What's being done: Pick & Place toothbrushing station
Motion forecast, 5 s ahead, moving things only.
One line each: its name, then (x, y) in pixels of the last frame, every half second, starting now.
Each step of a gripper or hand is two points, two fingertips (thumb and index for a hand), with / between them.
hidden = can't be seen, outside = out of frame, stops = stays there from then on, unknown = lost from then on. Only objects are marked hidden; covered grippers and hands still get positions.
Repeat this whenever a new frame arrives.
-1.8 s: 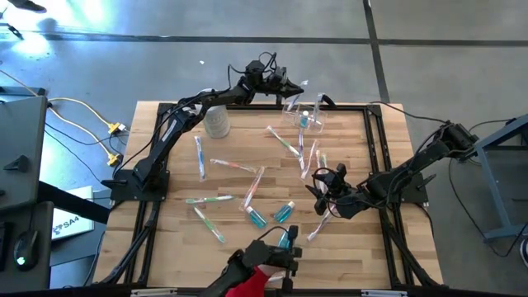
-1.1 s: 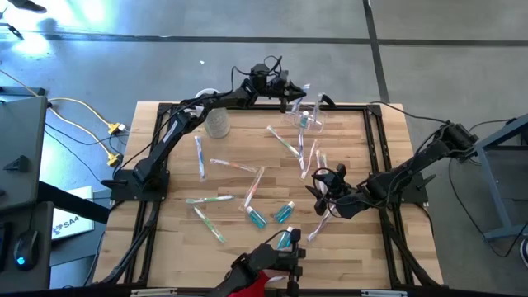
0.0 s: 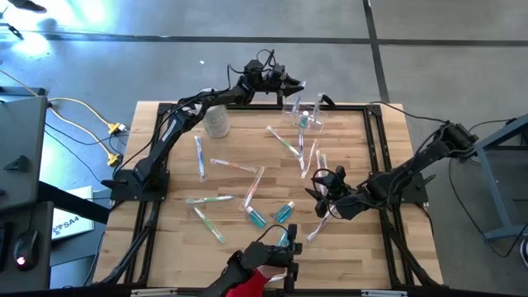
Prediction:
robot's left gripper: (304, 85)/(304, 89) (304, 87)/(304, 93) (304, 83)/(303, 91) (298, 99)/(290, 107) (296, 127)/(282, 134) (272, 155)/(253, 161) (272, 140)/(252, 148) (269, 133)/(248, 145) (309, 74)/(311, 92) (278, 104)/(282, 120) (283, 131)/(285, 146)

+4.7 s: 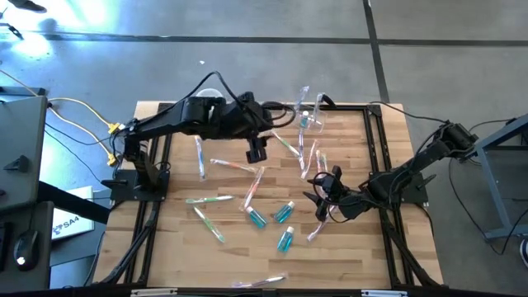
robot's left gripper: (269, 121)/(273, 136) (285, 133)/(288, 147) (252, 165)/(251, 177) (241, 199)/(235, 210) (253, 207)/(246, 216) stops

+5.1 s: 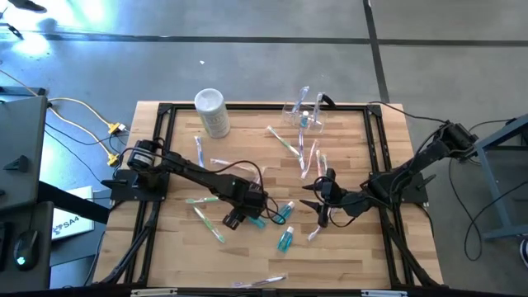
blue mouthwash bottle: (256, 219) (255, 217) (260, 215) (271, 210) (274, 202) (276, 200) (278, 198) (287, 193) (297, 197) stops
robot's left gripper: (251, 207)/(246, 215) (249, 208)/(247, 211) (252, 193)/(249, 196) (268, 196)/(264, 197) (272, 189)/(269, 190) (277, 191)/(273, 191) (283, 194)/(273, 198) (274, 204)/(263, 222) (295, 204)/(284, 224) (297, 194)/(290, 215) (299, 186)/(295, 207)
robot's right gripper: (300, 200)/(303, 188) (300, 201)/(303, 189) (301, 200)/(304, 191) (286, 208)/(287, 199) (278, 206)/(279, 196) (277, 206)/(277, 199) (278, 205)/(278, 202) (283, 195)/(284, 192) (294, 199)/(295, 196) stops

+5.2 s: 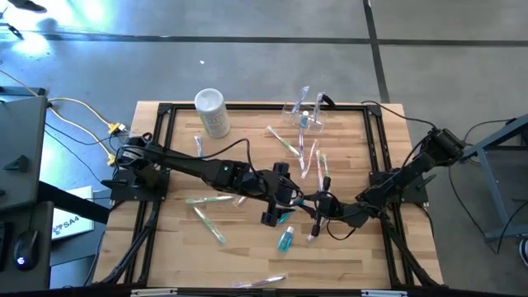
blue wrapped toothbrush: (300, 100) (300, 100) (300, 100) (300, 100) (300, 100) (300, 100) (300, 100) (300, 100) (298, 100) (291, 100) (288, 101)
blue mouthwash bottle: (299, 199) (298, 199) (298, 192) (298, 154) (301, 109) (301, 103) (299, 103) (299, 107) (297, 110) (293, 111) (291, 111)
clear plastic holder: (304, 117) (304, 117) (304, 117) (304, 117) (304, 117) (304, 117) (304, 117) (304, 117) (301, 117) (296, 116) (292, 116)
robot's left gripper: (300, 188)/(296, 208) (298, 195)/(297, 202) (298, 196)/(297, 201) (297, 148)/(297, 154) (299, 103)/(301, 107) (297, 95)/(300, 98) (297, 98)/(299, 102) (297, 103)/(299, 106) (294, 103)/(296, 106) (290, 105)/(292, 109) (286, 107)/(289, 110)
robot's right gripper: (294, 202)/(295, 198) (294, 202)/(294, 198) (296, 202)/(300, 189) (313, 196)/(326, 180) (319, 210)/(330, 193) (320, 218)/(329, 200) stops

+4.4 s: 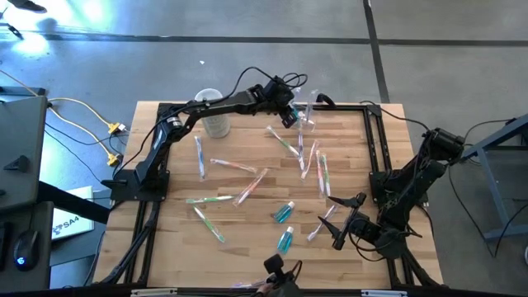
operator's hand: (283, 291)/(269, 285) (280, 292)/(268, 284) (280, 290)/(266, 283) (283, 280)/(262, 280) outside outside outside outside outside outside outside
robot's left gripper: (290, 105)/(292, 108) (287, 107)/(290, 110) (285, 108)/(288, 111) (284, 103)/(293, 112) (296, 101)/(303, 113) (285, 119)/(289, 134) (253, 147)/(256, 162) (227, 172)/(230, 188) (232, 178)/(235, 193) (238, 182)/(238, 197) (237, 186)/(236, 200)
robot's right gripper: (319, 216)/(328, 198) (319, 216)/(328, 198) (319, 216)/(328, 198) (318, 218)/(327, 200) (318, 219)/(326, 200) (320, 255)/(317, 233) (316, 258)/(311, 236) (304, 235)/(303, 215) (296, 218)/(297, 201) (304, 196)/(311, 183) (327, 177)/(341, 171)

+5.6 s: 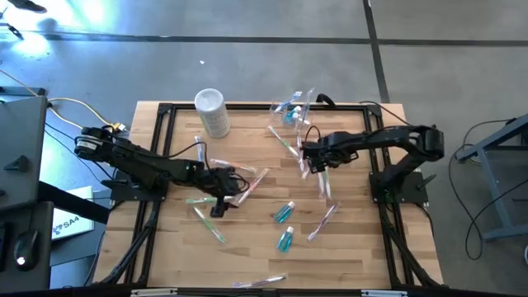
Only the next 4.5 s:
green wrapped toothbrush: (326, 176) (329, 174) (333, 167) (336, 158) (322, 131) (310, 109) (308, 105) (306, 106) (303, 105) (301, 105)
robot's left gripper: (242, 194)/(238, 208) (243, 202)/(238, 216) (242, 206)/(237, 219) (242, 210)/(238, 222) (246, 210)/(242, 222) stops
robot's right gripper: (326, 165)/(340, 160) (328, 167)/(341, 161) (331, 165)/(334, 163) (339, 157)/(339, 157) (319, 120)/(319, 120) (315, 101)/(315, 101) (313, 98)/(313, 98) (312, 104)/(312, 104) (307, 108)/(311, 107) (310, 110)/(322, 106)

